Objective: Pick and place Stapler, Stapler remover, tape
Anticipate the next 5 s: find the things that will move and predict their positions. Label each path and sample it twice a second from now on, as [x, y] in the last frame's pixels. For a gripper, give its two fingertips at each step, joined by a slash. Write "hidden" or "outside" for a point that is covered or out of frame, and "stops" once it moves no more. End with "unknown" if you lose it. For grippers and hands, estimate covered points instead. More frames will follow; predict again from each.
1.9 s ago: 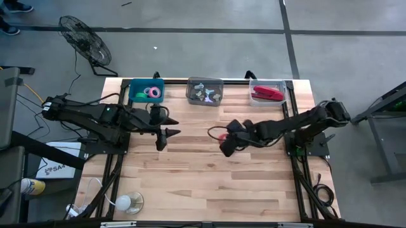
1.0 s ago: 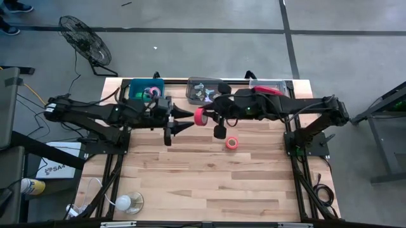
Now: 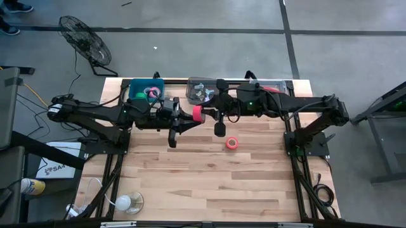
pink tape roll: [199, 113] [198, 113] [184, 98] [166, 85] [157, 88] [154, 91] [155, 92] [155, 92] [155, 92] [155, 92] hidden
robot's left gripper: [200, 121]/[200, 123] [200, 121]/[200, 122] [190, 104]/[191, 105] [170, 88]/[171, 89] [161, 89]/[162, 89] [156, 91]/[158, 91] [158, 91]/[161, 91] [163, 80]/[166, 81] [169, 88]/[175, 91] [179, 104]/[185, 110] [184, 106]/[191, 112]
robot's right gripper: [197, 108]/[197, 106] [198, 109]/[200, 98] [220, 98]/[225, 86] [229, 94]/[234, 83] [229, 94]/[235, 83] [229, 93]/[235, 82] [230, 94]/[236, 84] [234, 99]/[240, 89] [232, 120]/[237, 111] [236, 136]/[242, 130] [237, 140]/[244, 137]

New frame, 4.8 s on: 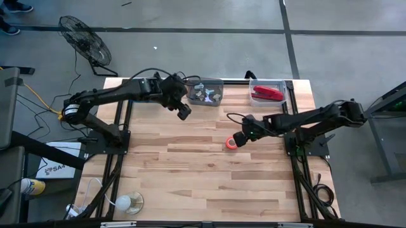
orange tape roll: [232, 143] [232, 143] [229, 142] [228, 141] [228, 141] [230, 142] [223, 134] [217, 121] [212, 108] [210, 104] [209, 102]
robot's left gripper: [184, 106]/[190, 112] [184, 106]/[191, 112] [184, 106]/[191, 112] [184, 106]/[191, 112] [184, 106]/[190, 112] [184, 105]/[190, 111] [185, 107]/[191, 113] [201, 110]/[204, 115] [208, 107]/[208, 112] stops
robot's right gripper: [236, 139]/[243, 136] [235, 145]/[242, 142] [232, 143]/[240, 141] [230, 139]/[237, 137] [232, 142]/[238, 140] [235, 144]/[236, 143] [226, 133]/[227, 133] [216, 112]/[217, 111] [213, 105]/[214, 104] [211, 101]/[212, 100] [211, 102]/[212, 101]

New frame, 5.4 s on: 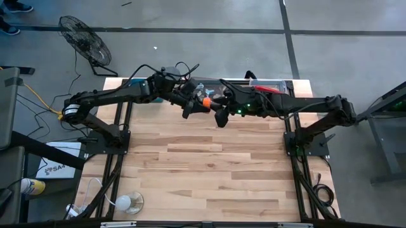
orange tape roll: [208, 103] [193, 99] hidden hidden [147, 89] stops
robot's left gripper: [210, 110]/[210, 111] [199, 105]/[200, 106] [170, 91]/[172, 91] [160, 87]/[161, 88] [150, 86]/[151, 85] [148, 85]/[153, 83] [150, 81]/[156, 80] [148, 77]/[153, 78] [155, 90]/[160, 94] [166, 105]/[167, 109] [163, 115]/[164, 120]
robot's right gripper: [209, 106]/[213, 102] [219, 103]/[223, 98] [220, 104]/[224, 99] [221, 105]/[225, 99] [222, 105]/[226, 100] [222, 104]/[226, 99] [223, 107]/[227, 102] [230, 110]/[235, 104] [242, 119]/[243, 114] [253, 118]/[253, 114] [257, 116]/[257, 113]

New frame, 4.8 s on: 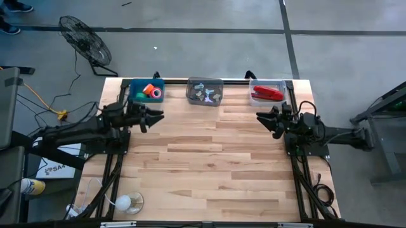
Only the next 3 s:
robot's left gripper: [164, 112]/[164, 116] [164, 120]/[164, 125] [160, 120]/[159, 125] [161, 124]/[161, 130] stops
robot's right gripper: [256, 118]/[255, 114] [258, 115]/[257, 111] [263, 110]/[262, 106] [259, 113]/[260, 108] [256, 113]/[258, 108] stops

